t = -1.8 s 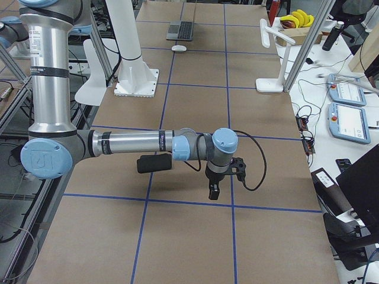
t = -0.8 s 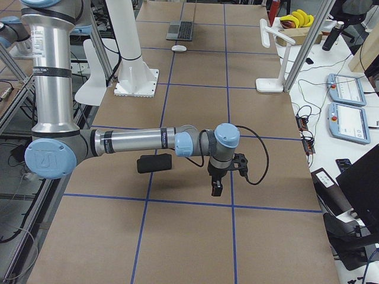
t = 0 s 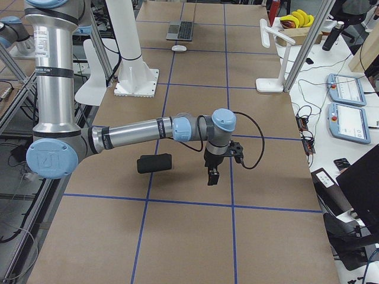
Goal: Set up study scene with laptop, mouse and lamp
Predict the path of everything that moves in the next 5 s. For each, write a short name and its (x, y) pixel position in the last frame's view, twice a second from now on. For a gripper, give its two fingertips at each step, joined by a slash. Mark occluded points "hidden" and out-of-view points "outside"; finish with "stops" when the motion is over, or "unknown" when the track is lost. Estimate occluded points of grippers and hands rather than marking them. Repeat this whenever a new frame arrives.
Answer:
grey laptop: (182, 30) (182, 30) (182, 30) (182, 30) (182, 29) (183, 28) (185, 27) (186, 25) (188, 23) (192, 22) (197, 26)
green plastic tool: hidden hidden hidden (366, 153) (343, 157) stops
robot's left gripper: outside outside outside (192, 4)/(202, 6) (191, 10)/(201, 12) (188, 12)/(197, 13) (191, 13)/(193, 13) (190, 12)/(190, 12) (188, 9)/(189, 9) (194, 8)/(194, 8) (201, 8)/(202, 8)
robot's right gripper: (207, 168)/(210, 185) (205, 167)/(208, 184) (201, 167)/(204, 184) (200, 166)/(203, 183) (199, 166)/(202, 183) (198, 166)/(201, 183) (198, 165)/(200, 182) (196, 165)/(198, 182) (194, 166)/(196, 183) (192, 167)/(194, 185) (191, 169)/(193, 186)

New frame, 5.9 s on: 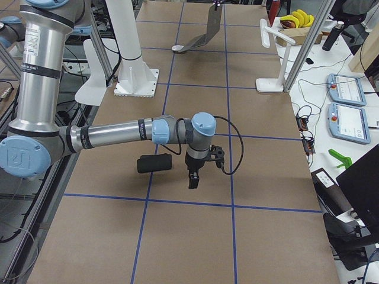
grey laptop: (205, 33) (208, 41) (211, 49) (215, 60) (220, 69) (225, 74) (230, 78) (233, 81) (236, 83) stops
robot's left gripper: (214, 12)/(215, 12) (222, 14)/(223, 14) (225, 23)/(226, 23) (228, 37)/(229, 37) (235, 47)/(236, 47) (240, 54)/(241, 54) (244, 60)/(245, 60) (246, 65)/(247, 65) (248, 66)/(249, 66) (250, 66)/(251, 66) (245, 63)/(253, 60)

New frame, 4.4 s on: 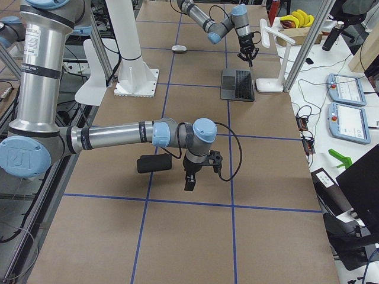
robot's left gripper: (250, 66)/(251, 66) (248, 65)/(253, 63) (238, 54)/(251, 49) (228, 41)/(239, 36) (226, 25)/(237, 21) (221, 20)/(229, 17) (213, 16)/(218, 16) (206, 9)/(209, 10) (203, 6)/(205, 8) stops
robot's right gripper: (187, 172)/(187, 190) (187, 172)/(188, 189) (190, 170)/(190, 188) (192, 166)/(193, 184) (188, 169)/(187, 187) (185, 170)/(183, 188) (181, 166)/(179, 184) (177, 162)/(174, 180) (166, 154)/(166, 170) (161, 155)/(161, 172) (158, 157)/(158, 173)

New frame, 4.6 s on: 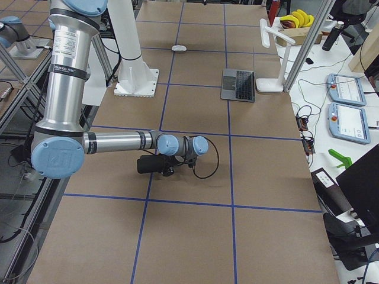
black mouse pad: (155, 163) (154, 163) (153, 162) (154, 159) (158, 154) (175, 145) (191, 135) (207, 124) (221, 111) (226, 108) (229, 105)
robot's right gripper: (160, 156)/(160, 173) (158, 156)/(158, 172) (157, 159)/(156, 168) (157, 163)/(157, 163) (160, 158)/(160, 158) (169, 150)/(169, 150) (189, 135)/(189, 135) (210, 116)/(210, 116) (220, 105)/(220, 105) (225, 101)/(225, 101) (229, 99)/(229, 99)

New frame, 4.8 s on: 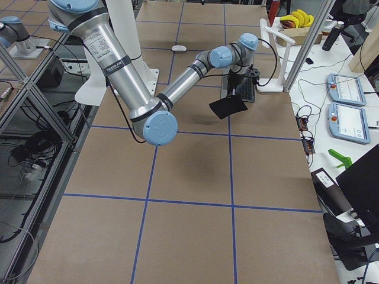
black mouse pad: (228, 106) (231, 104) (234, 101) (236, 98) (233, 108) (230, 117) stops
robot's left gripper: (200, 4)/(202, 6) (200, 4)/(202, 6) (201, 4)/(202, 6) (201, 4)/(202, 6) (201, 4)/(202, 6) (200, 4)/(202, 6) (204, 3)/(206, 6) (205, 6)/(208, 9) (205, 14)/(209, 17) (202, 21)/(206, 26) (195, 31)/(198, 37)
robot's right gripper: (228, 100)/(228, 100) (230, 97)/(230, 98) (233, 92)/(233, 93) (235, 92)/(235, 93) (236, 90)/(236, 95) (236, 88)/(237, 99) (228, 111)/(231, 123) (218, 131)/(222, 144) (207, 151)/(212, 165) (201, 159)/(207, 174) (196, 167)/(202, 183)

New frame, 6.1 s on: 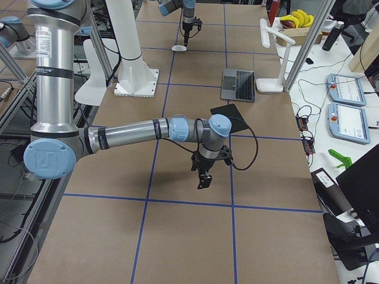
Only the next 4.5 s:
robot's left gripper: (186, 40)/(185, 47) (186, 42)/(185, 49) (184, 43)/(183, 50) (180, 45)/(179, 51) (178, 45)/(178, 51) (178, 46)/(178, 51) (178, 47)/(178, 51) (178, 47)/(177, 51) (179, 50)/(178, 53) (184, 53)/(184, 56)

